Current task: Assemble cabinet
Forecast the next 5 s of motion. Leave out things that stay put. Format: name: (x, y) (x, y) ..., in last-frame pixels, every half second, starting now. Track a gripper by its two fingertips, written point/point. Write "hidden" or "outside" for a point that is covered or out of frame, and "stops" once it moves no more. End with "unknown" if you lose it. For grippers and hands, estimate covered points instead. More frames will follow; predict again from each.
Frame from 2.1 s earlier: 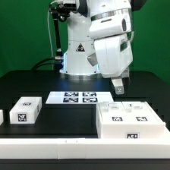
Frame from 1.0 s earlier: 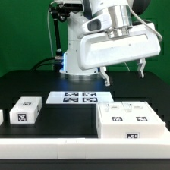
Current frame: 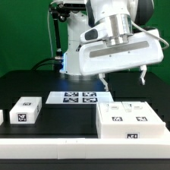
white cabinet body with two doors: (129, 121) (129, 121) (129, 121) (129, 121) (129, 121) (129, 121) (129, 121) (129, 121) (129, 121) (129, 121) (130, 115)
gripper: (112, 91)/(138, 86) (115, 98)/(140, 93) (108, 101)/(133, 97) (110, 105)/(135, 102) (109, 112)/(134, 110) (107, 113)/(132, 110) (105, 114)/(131, 111) (107, 116)/(132, 113) (115, 115)/(123, 114) (115, 115)/(123, 114) (118, 92)/(125, 91)

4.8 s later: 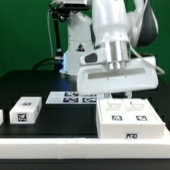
white cabinet body with two doors: (129, 120) (130, 111) (123, 118) (121, 119) stops
gripper: (116, 109)/(123, 109) (119, 83)/(126, 82) (121, 75)/(129, 73) (122, 75)/(128, 74) (103, 76)/(129, 72) (100, 82)/(127, 79) (90, 89)/(114, 88) (93, 101)/(117, 100) (97, 110)/(122, 108) (97, 114)/(122, 112) (105, 114)/(115, 113)

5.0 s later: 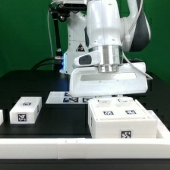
white cabinet body with two doors: (121, 119) (123, 118) (128, 112) (129, 108) (131, 105) (128, 102) (129, 107) (130, 110) (131, 111) stops
gripper: (105, 114)/(115, 113) (111, 109)/(118, 108) (120, 89)/(127, 88) (121, 86)/(128, 85) (120, 73)/(128, 72) (120, 73)/(128, 71) (121, 64)/(128, 63) (127, 71)/(133, 70) (117, 73)/(142, 69) (103, 72)/(132, 67) (90, 70)/(119, 67)

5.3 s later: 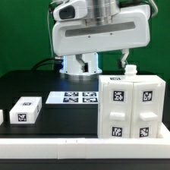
white rectangular cabinet top block: (26, 110) (26, 110) (26, 110) (26, 110) (26, 110) (26, 110) (26, 110) (26, 110) (33, 100) (45, 82) (49, 79)
gripper: (88, 71)/(117, 68) (55, 78)/(82, 76) (49, 81)/(75, 79) (27, 87)/(53, 86) (16, 94)/(42, 93) (11, 101)/(36, 100) (13, 105)/(38, 104) (15, 109)/(36, 108) (15, 109)/(36, 108) (34, 80)/(57, 78) (37, 77)/(61, 76)

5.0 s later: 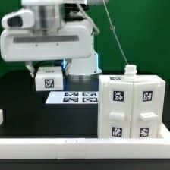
white rectangular cabinet top block: (49, 79) (84, 41) (92, 44) (132, 53) (133, 57) (134, 61) (134, 64) (134, 65) (134, 65) (135, 65) (135, 65)
gripper: (37, 77)/(61, 76) (67, 38)/(94, 38) (75, 42)/(103, 42) (115, 51)/(143, 51) (112, 56)/(140, 56) (118, 58)/(146, 58) (116, 63)/(144, 63) (114, 63)/(146, 63) (114, 63)/(146, 63) (117, 64)/(151, 64) (119, 64)/(147, 64)

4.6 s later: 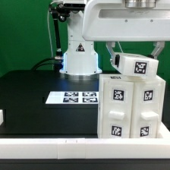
white rectangular cabinet top block: (136, 65) (135, 66) (135, 66) (132, 66) (131, 66) (133, 66) (134, 66) (132, 67) stops
gripper: (119, 64)/(148, 64) (119, 64)/(147, 64) (118, 65)/(147, 65) (118, 64)/(147, 65) (121, 64)/(144, 66) (125, 65)/(136, 67) (129, 65)/(132, 68) (134, 65)/(127, 68) (135, 62)/(129, 66) (137, 49)/(137, 51) (129, 50)/(150, 49)

